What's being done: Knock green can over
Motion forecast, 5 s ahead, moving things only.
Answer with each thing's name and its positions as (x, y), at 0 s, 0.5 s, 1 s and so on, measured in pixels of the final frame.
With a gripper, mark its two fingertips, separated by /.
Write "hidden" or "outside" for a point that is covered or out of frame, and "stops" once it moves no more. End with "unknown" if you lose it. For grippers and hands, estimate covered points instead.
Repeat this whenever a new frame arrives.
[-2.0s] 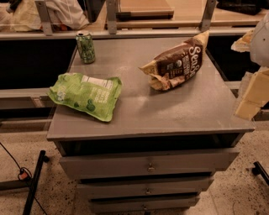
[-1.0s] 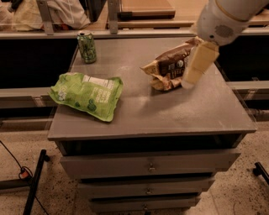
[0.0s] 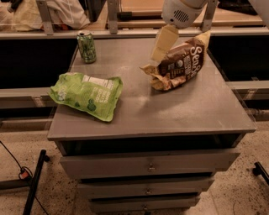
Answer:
robot gripper: (154, 63)/(158, 43) (137, 55)/(141, 37) (119, 47)/(124, 31) (113, 46)/(118, 31) (107, 45)/(112, 31) (98, 46)/(105, 31) (86, 49)/(93, 34) (80, 51)/(88, 36) (76, 51)/(84, 37) (73, 51)/(81, 37) (71, 50)/(80, 36)

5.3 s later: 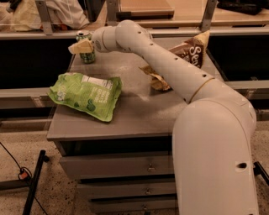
green soda can: (86, 47) (86, 47) (86, 47) (86, 45) (86, 40) (87, 37) (89, 36) (95, 35) (105, 36) (117, 44) (128, 48)
robot gripper: (71, 50)/(79, 36) (73, 48)/(79, 37) (76, 46)/(80, 38) (78, 43)/(80, 38) (79, 38)/(80, 33) (79, 35)/(81, 30) (81, 35)/(83, 29) (87, 34)/(88, 28) (95, 35)/(97, 29) (107, 43)/(109, 35) (118, 49)/(120, 41)

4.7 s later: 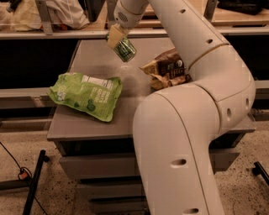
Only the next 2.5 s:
green soda can: (121, 47) (129, 49) (131, 52) (131, 59) (131, 61) (131, 62)
robot gripper: (111, 45)/(113, 37) (119, 50)/(121, 42) (123, 55)/(124, 47) (123, 63)/(124, 54) (122, 65)/(124, 56) (122, 66)/(124, 57)

